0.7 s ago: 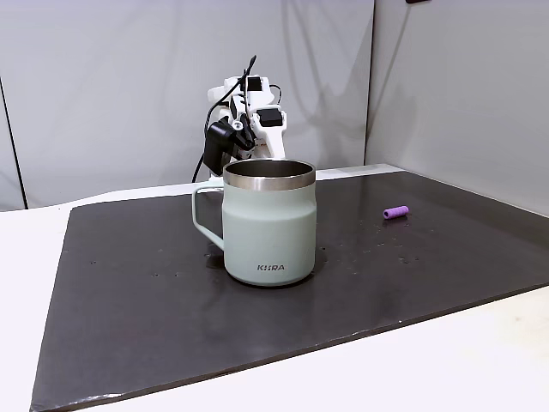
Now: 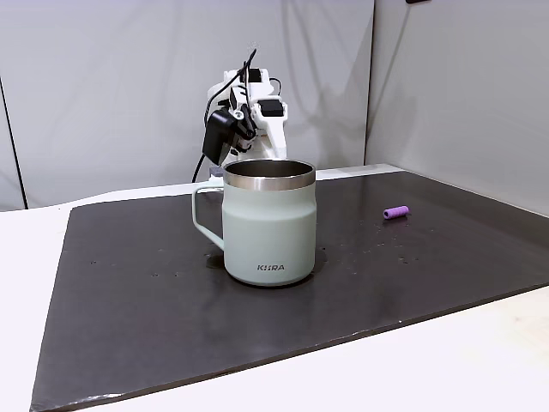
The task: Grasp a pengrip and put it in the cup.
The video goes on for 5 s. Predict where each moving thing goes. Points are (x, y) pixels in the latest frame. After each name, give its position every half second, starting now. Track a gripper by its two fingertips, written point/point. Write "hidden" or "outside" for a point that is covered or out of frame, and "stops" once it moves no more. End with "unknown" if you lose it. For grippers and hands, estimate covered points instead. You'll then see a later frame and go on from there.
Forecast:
purple pen grip: (395, 212) (395, 212) (395, 212) (395, 212) (395, 212) (395, 212) (392, 204) (372, 165) (353, 126) (279, 103) (270, 105)
white robot gripper: (283, 165)/(278, 167) (319, 132)/(314, 135) (354, 99)/(350, 104) (386, 105)/(376, 108) (407, 166)/(386, 162) (409, 205)/(387, 195) (401, 216)/(382, 204) (375, 173)/(364, 166) (348, 130)/(345, 129) (272, 105)/(274, 111) (262, 93)/(265, 113)

